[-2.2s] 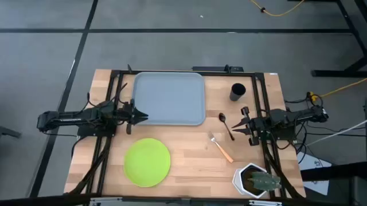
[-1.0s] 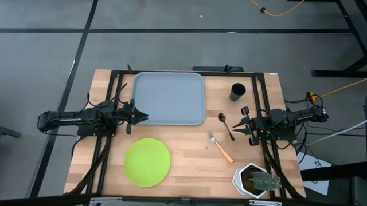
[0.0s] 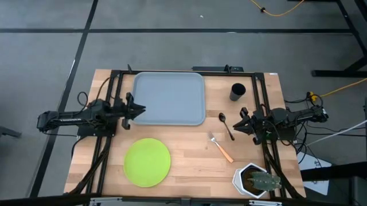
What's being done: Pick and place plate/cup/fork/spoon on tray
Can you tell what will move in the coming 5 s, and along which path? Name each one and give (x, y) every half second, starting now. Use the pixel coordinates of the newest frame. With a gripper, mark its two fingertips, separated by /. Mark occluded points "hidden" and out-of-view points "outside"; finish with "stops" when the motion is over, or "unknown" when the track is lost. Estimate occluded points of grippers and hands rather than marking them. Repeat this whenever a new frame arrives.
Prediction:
green plate: (147, 163) (147, 163) (147, 163) (147, 163) (147, 163) (147, 163) (147, 162) (147, 161) (148, 162) (148, 164) (159, 161)
robot's left gripper: (146, 107)/(146, 109) (141, 121)/(139, 123) (138, 117)/(138, 119) (136, 128)/(137, 129) (139, 136)/(140, 137) (141, 140)/(142, 141) (142, 141)/(143, 142) (144, 135)/(145, 137) (143, 137)/(143, 139) (141, 141)/(141, 143) (149, 141)/(149, 141)
robot's right gripper: (234, 129)/(233, 127) (246, 126)/(245, 123) (242, 128)/(241, 126) (240, 130)/(238, 128) stops

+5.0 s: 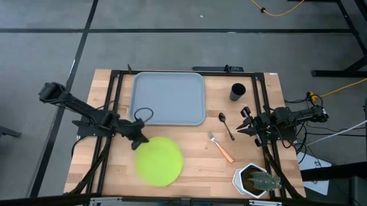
green plate: (159, 161) (175, 112) (169, 97) (168, 101) (166, 101) stops
robot's left gripper: (149, 141)/(149, 141) (154, 104)/(154, 104) (149, 94)/(149, 94) (148, 94)/(149, 95) (149, 92)/(151, 93) (158, 120)/(158, 121) (149, 130)/(150, 131) (154, 127)/(154, 128) (154, 127)/(154, 128) (155, 127)/(154, 129) (150, 125)/(149, 127)
robot's right gripper: (238, 131)/(237, 129) (238, 131)/(237, 129) (238, 131)/(237, 129) (237, 131)/(236, 129) (237, 132)/(236, 129) (237, 132)/(236, 130) (242, 111)/(242, 108) (236, 94)/(237, 92) (238, 86)/(239, 85) (229, 91)/(230, 90) (228, 88)/(229, 86)

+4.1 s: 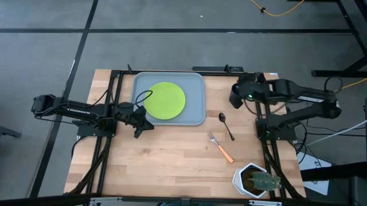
black cup: (237, 92) (237, 92) (237, 92) (237, 92) (237, 92) (237, 92) (233, 89) (200, 81) (195, 84) stops
robot's left gripper: (154, 127)/(154, 128) (153, 129)/(153, 131) (148, 124)/(148, 126) (146, 123)/(146, 125) stops
robot's right gripper: (235, 87)/(237, 85) (228, 91)/(230, 90) (227, 85)/(228, 84) (235, 91)/(237, 89) (232, 91)/(233, 90) (234, 97)/(236, 96) (226, 96)/(227, 96) (193, 83)/(193, 83) (192, 89)/(192, 89) stops

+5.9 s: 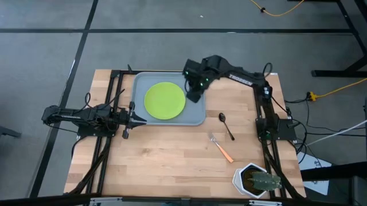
black spoon: (227, 126) (227, 126) (227, 126) (227, 126) (227, 126) (213, 122) (193, 114) (191, 108) (196, 105) stops
robot's right gripper: (197, 93)/(198, 92) (225, 112)/(226, 111) (228, 129)/(229, 129) (225, 125)/(226, 125) (226, 126)/(227, 126) (216, 126)/(216, 126) (189, 110)/(189, 110) (191, 107)/(191, 107) (196, 104)/(196, 104) stops

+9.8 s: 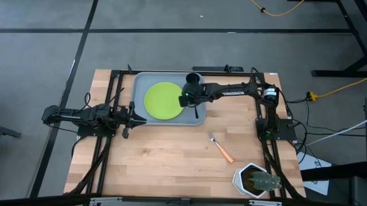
robot's right gripper: (190, 100)/(192, 99) (189, 101)/(190, 101) (190, 102)/(192, 102) (190, 102)/(192, 102) (192, 102)/(194, 102) (193, 102)/(195, 101) (194, 99)/(196, 99) (195, 98)/(197, 98) (195, 109)/(197, 109) (199, 110)/(199, 110) (199, 111)/(199, 111)

